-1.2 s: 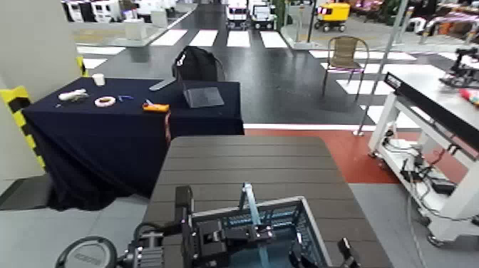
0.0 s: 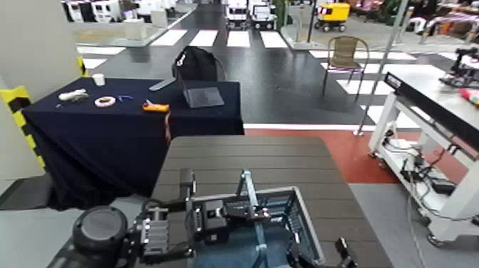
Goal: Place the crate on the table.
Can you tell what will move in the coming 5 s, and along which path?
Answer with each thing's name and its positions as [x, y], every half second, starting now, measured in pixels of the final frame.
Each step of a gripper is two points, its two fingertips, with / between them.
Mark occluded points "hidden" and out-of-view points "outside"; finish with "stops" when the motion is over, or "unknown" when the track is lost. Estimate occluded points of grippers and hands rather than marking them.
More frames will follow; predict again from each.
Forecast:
blue plastic crate with handle: [254, 231] [259, 225] [265, 219] [266, 220] [267, 221] [265, 222] stops
robot's left gripper: [269, 215]/[269, 214] [276, 198]/[276, 198] [281, 198]/[281, 198] [280, 198]/[281, 197] [283, 208]/[284, 206] [281, 217]/[284, 208] [273, 209]/[277, 194] [255, 187]/[264, 176] [206, 164]/[227, 159] [160, 169]/[192, 167] [133, 194]/[174, 192]

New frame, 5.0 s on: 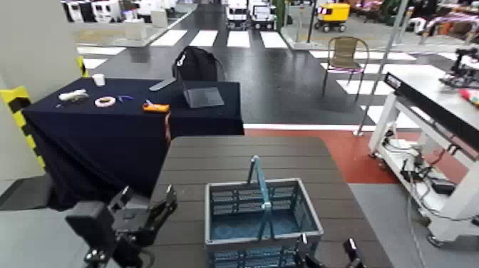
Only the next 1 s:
robot's left gripper: [133, 194]/[174, 192] [128, 217]/[172, 215] [122, 228]/[169, 226]

